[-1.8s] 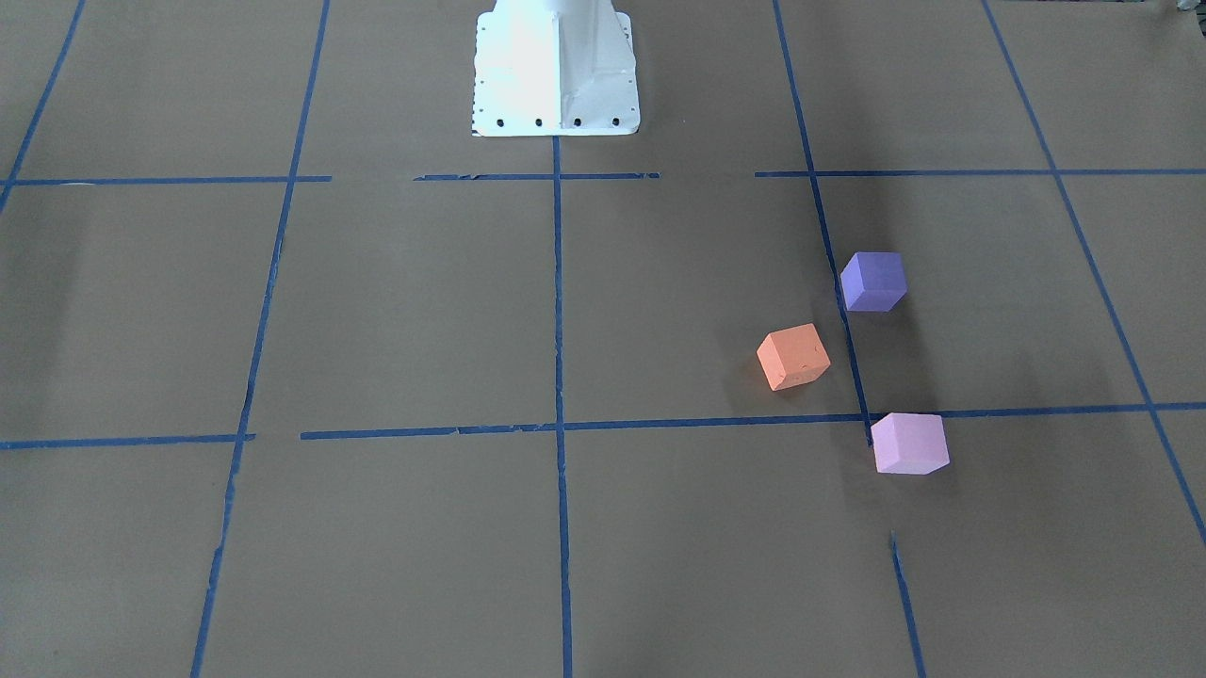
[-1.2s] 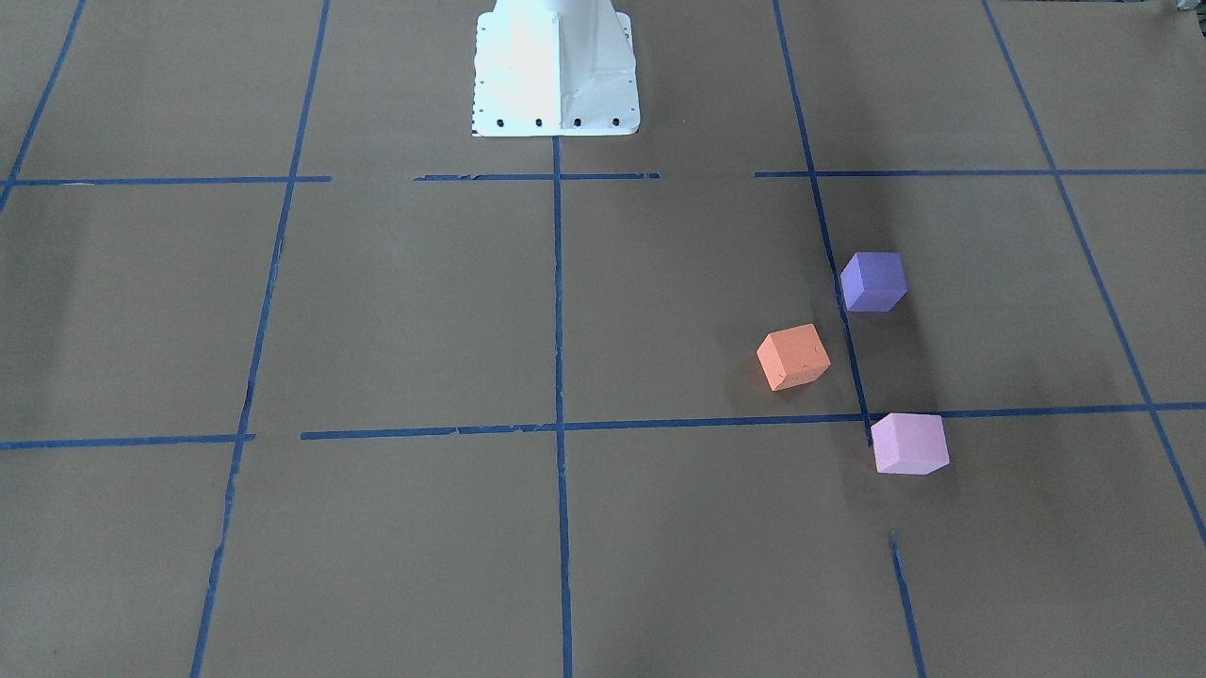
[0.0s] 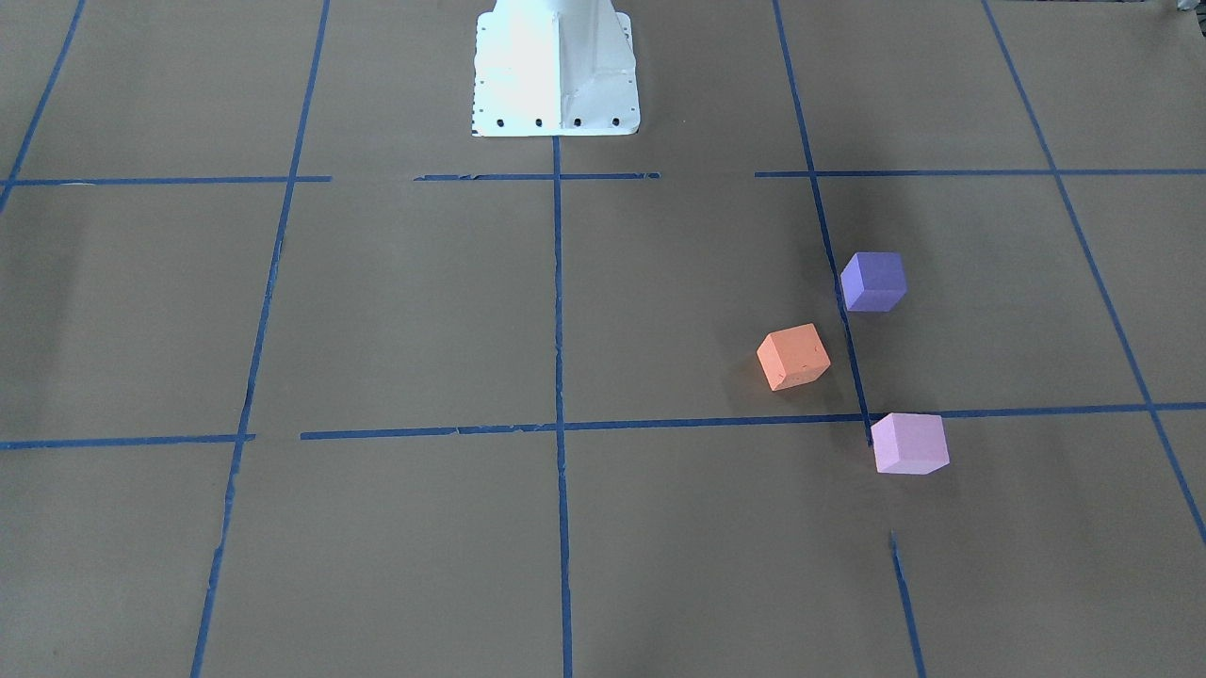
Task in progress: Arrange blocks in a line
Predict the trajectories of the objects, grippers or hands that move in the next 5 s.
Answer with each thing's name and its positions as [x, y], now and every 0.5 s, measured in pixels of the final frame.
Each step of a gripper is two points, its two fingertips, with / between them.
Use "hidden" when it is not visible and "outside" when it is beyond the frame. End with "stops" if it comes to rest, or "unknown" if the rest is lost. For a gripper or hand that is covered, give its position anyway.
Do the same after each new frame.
orange block: [793, 356] [793, 356] [793, 356] [793, 356] [793, 356] [793, 356] [793, 356] [793, 356] [796, 357] [854, 345] [892, 340]
robot's left gripper: outside [1169, 284]/[1100, 279] [990, 313]/[923, 310] [878, 329]/[814, 332] [852, 342]/[790, 352] [837, 346]/[776, 358] [826, 350]/[767, 363] [816, 350]/[763, 361] [809, 350]/[771, 358] [867, 344]/[825, 347] [920, 329]/[877, 328]

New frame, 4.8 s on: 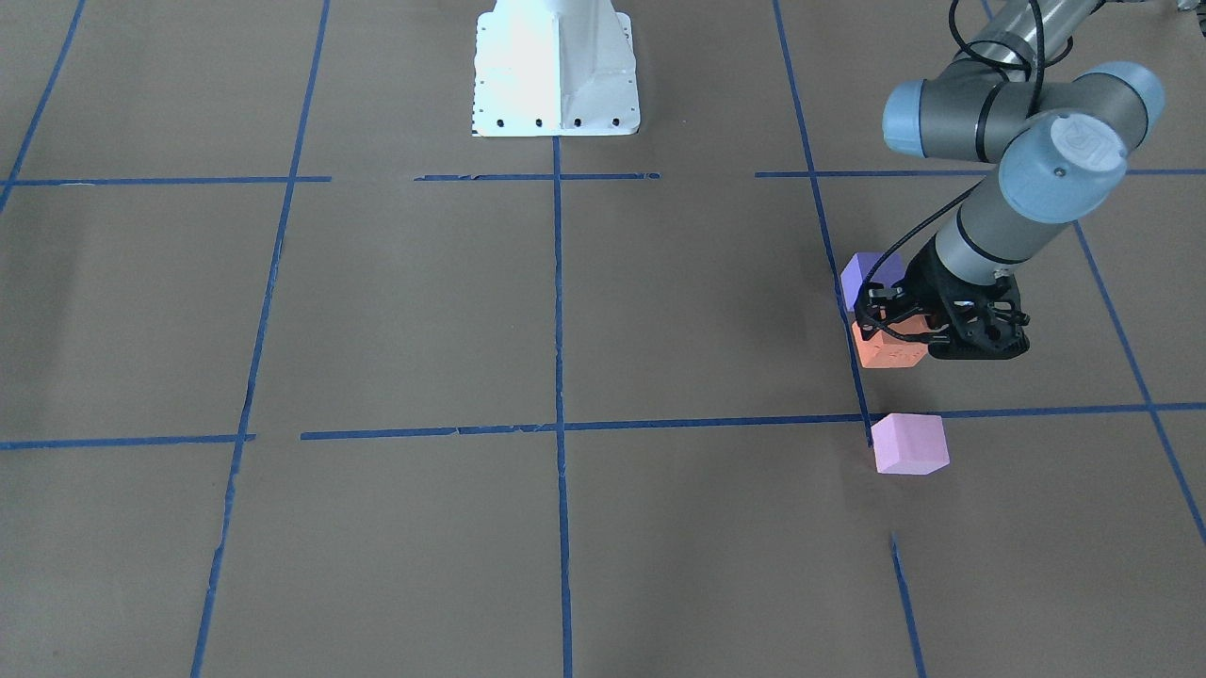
orange block: [889, 337] [896, 344] [902, 351] [908, 358] [907, 365] [904, 366] stops
robot's left gripper: [906, 334]/[863, 334] [925, 330]/[883, 328] [925, 346]/[884, 345] [925, 358]/[884, 357] [922, 364]/[882, 363] [920, 366]/[880, 365] [917, 366]/[877, 365] [916, 366]/[876, 365] [916, 364]/[872, 363] [920, 361]/[864, 359] [928, 359]/[864, 354]

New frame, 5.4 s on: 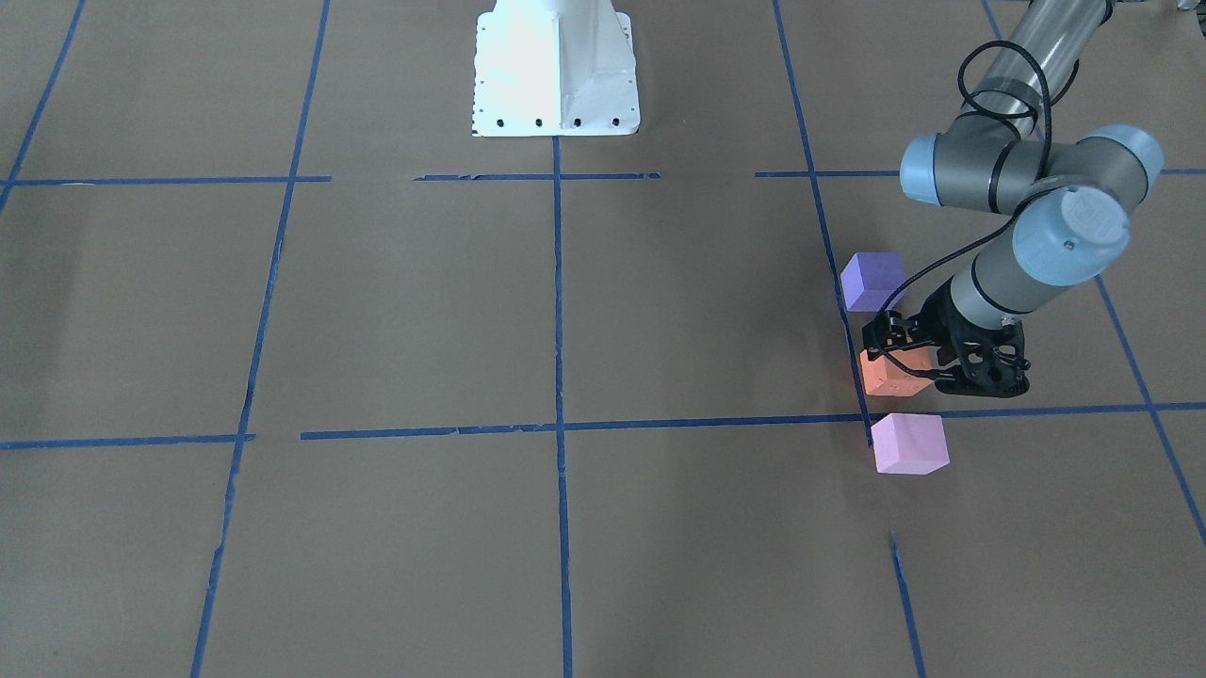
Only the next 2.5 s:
robot's left gripper: [935, 358]/[871, 353] [982, 342]/[912, 339] [1161, 326]/[1080, 320] outside outside outside

